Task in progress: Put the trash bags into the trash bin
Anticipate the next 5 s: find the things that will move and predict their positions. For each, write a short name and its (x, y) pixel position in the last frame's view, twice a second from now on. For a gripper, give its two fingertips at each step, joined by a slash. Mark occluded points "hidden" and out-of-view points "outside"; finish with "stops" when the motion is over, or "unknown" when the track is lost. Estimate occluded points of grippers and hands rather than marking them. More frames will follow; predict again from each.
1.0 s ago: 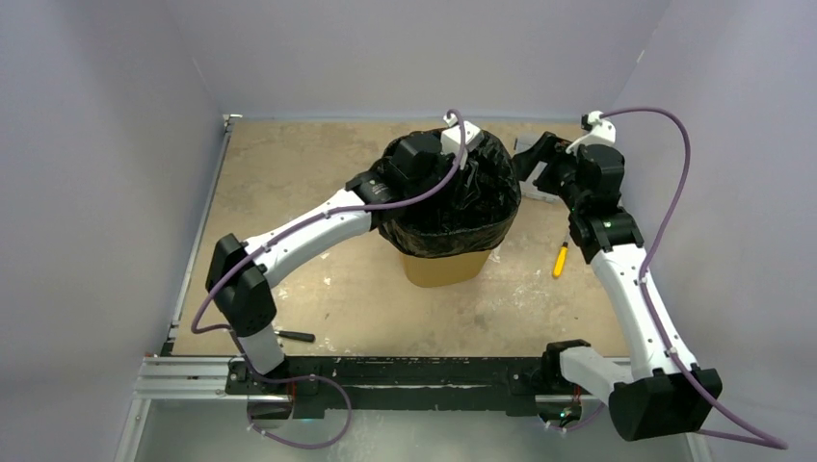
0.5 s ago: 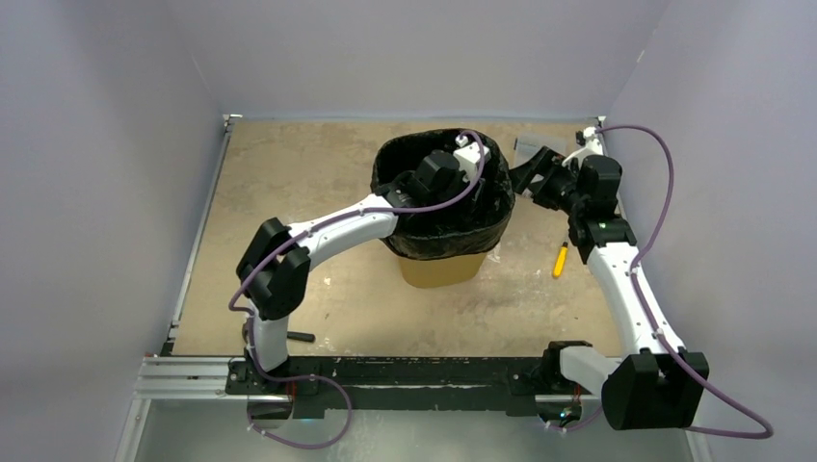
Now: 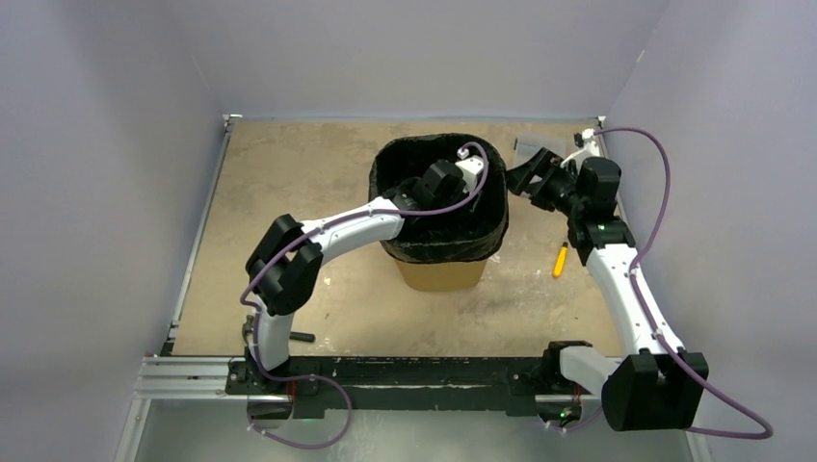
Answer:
robot's left gripper: (465, 215)/(475, 221) (464, 203)/(476, 211) (460, 215)/(470, 224) (441, 242)/(451, 251) (438, 246)/(447, 255) (447, 219)/(458, 229) (456, 181)/(469, 193) (349, 136)/(363, 139) (352, 211)/(366, 211) (372, 226)/(382, 225) (345, 221)/(365, 217)
robot's right gripper: (502, 175)/(523, 185) (517, 171)/(541, 185) (524, 175)/(548, 189) (523, 178)/(548, 191) (521, 181)/(546, 195) (521, 180)/(545, 194) (512, 193)/(535, 206) (493, 213)/(504, 219) (499, 200)/(518, 208) (501, 202)/(520, 210) (494, 203)/(512, 210)

